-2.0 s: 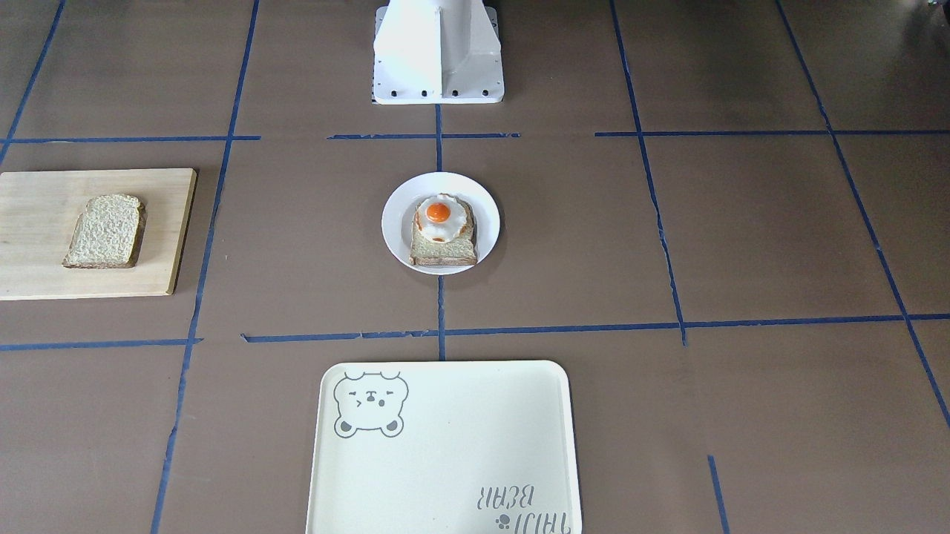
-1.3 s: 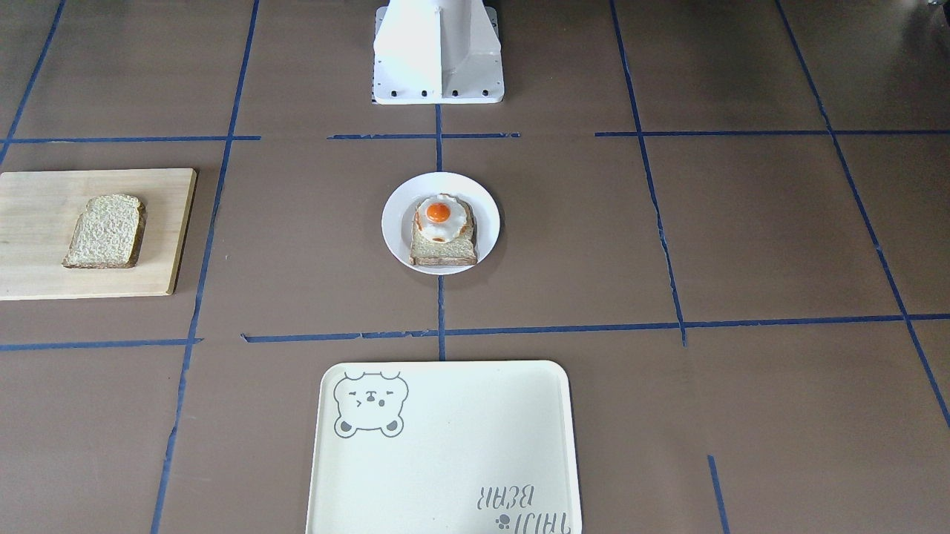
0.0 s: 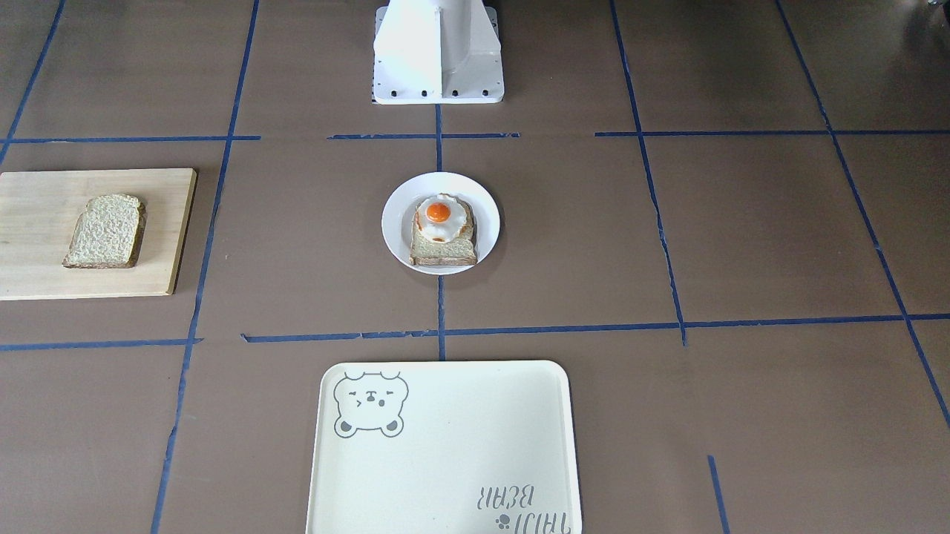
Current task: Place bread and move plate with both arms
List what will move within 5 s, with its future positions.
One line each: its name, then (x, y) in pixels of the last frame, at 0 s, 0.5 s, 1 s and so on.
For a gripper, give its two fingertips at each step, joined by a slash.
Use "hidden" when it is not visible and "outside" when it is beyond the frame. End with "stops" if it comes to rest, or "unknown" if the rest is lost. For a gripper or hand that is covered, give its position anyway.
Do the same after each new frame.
plain bread slice: (105, 231) (105, 231) (105, 231) (105, 231) (105, 231) (105, 231) (106, 231) (107, 231) (117, 229) (153, 223) (228, 214)
robot's right gripper: outside outside (9, 208)/outside (62, 226)/(16, 230) (88, 235)/(44, 239) (95, 239)/(58, 242) (85, 242)/(75, 243) (84, 241)/(78, 242) (83, 238)/(82, 239) (109, 225)/(107, 225) (187, 220)/(186, 220)

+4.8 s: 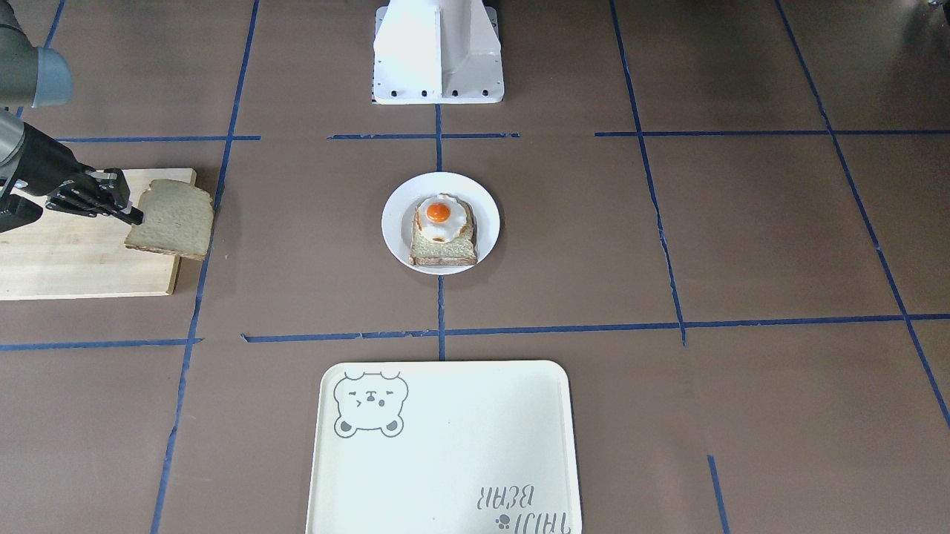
plain bread slice: (172, 220) (288, 210) (387, 212) (446, 215) stops
robot's left gripper: outside outside outside outside outside outside outside outside/(937, 142) (839, 173)/(803, 164) (650, 199)/(612, 194) (539, 199)/(505, 187)
robot's right gripper: (143, 220)/(142, 220) (262, 210)/(260, 211) (387, 216)/(385, 217) (425, 215)/(423, 216) (421, 220)/(419, 220) (415, 222)/(414, 222) (416, 224)/(409, 226) (415, 222)/(383, 232) (325, 221)/(280, 229) (215, 225)/(174, 225) (165, 224)/(124, 223)

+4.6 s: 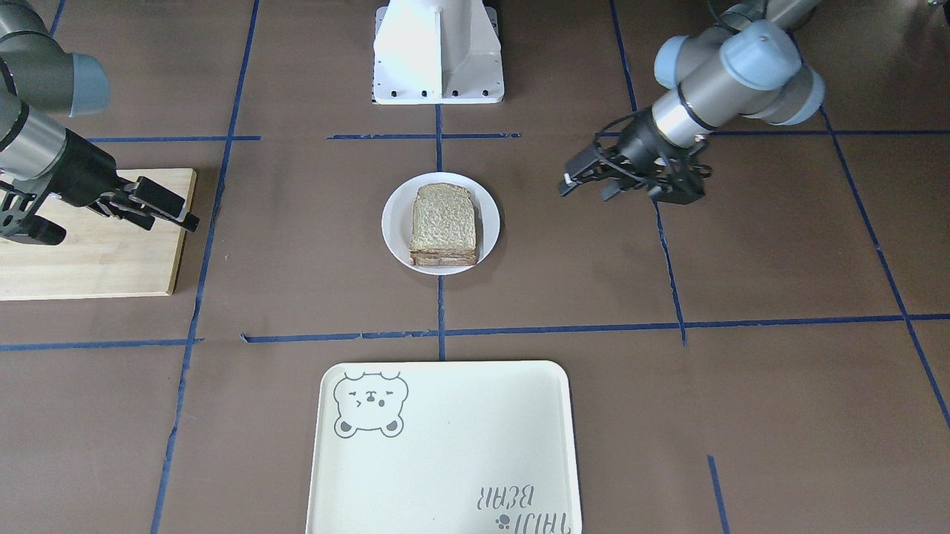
plain bread slice: (444, 221) (444, 221) (444, 221) (444, 221) (444, 221) (444, 221) (443, 221) (439, 224) (438, 238) (436, 253) (437, 307)
round white plate: (441, 223) (441, 223) (441, 223) (441, 223) (441, 223) (441, 223) (440, 223) (435, 225) (432, 238) (429, 251) (430, 303)
bread slice with fried egg: (444, 231) (444, 231) (444, 231) (444, 231) (444, 231) (444, 231) (443, 232) (439, 234) (438, 248) (436, 262) (437, 315)
robot's left gripper: (606, 199)/(567, 193) (535, 203)/(503, 190) (519, 213)/(494, 203) (512, 217)/(489, 210) (504, 221)/(485, 217) (494, 222)/(480, 219) (486, 223)/(476, 221) (479, 220)/(473, 219) (471, 213)/(469, 213) (467, 222)/(465, 222) (474, 273)/(473, 273)
robot's right gripper: (197, 226)/(156, 225) (164, 224)/(123, 223) (163, 223)/(122, 223) (159, 215)/(118, 215) (158, 210)/(116, 210) (162, 211)/(120, 211) (163, 211)/(122, 211) (163, 211)/(121, 211) (162, 210)/(120, 210) (159, 210)/(118, 209) (151, 210)/(110, 209)

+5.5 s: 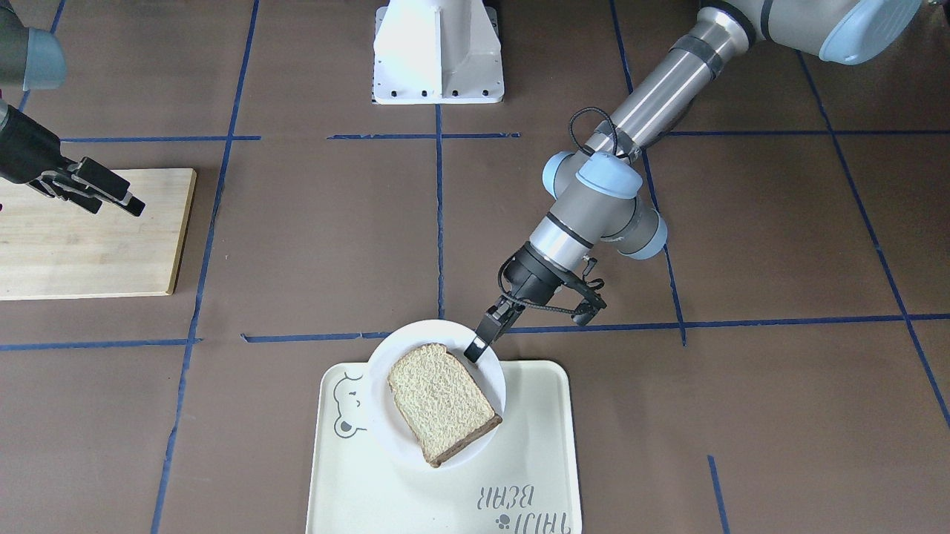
plain bread slice: (442, 403) (449, 424) (455, 445) stops
round white plate: (435, 395) (442, 416) (449, 437) stops
bread slice with fried egg: (442, 408) (449, 428) (455, 448) stops
robot's left gripper: (471, 356)/(470, 356) (472, 396)/(471, 397) (483, 402)/(479, 406) (502, 389)/(493, 397) (528, 346)/(514, 351) (626, 279)/(588, 279) (804, 242)/(753, 235) outside/(931, 222) outside outside outside
robot's right gripper: (141, 211)/(100, 208) (132, 211)/(92, 208) (130, 211)/(90, 208) (129, 212)/(89, 209) (117, 214)/(78, 211) (66, 220)/(29, 216) outside outside outside outside outside

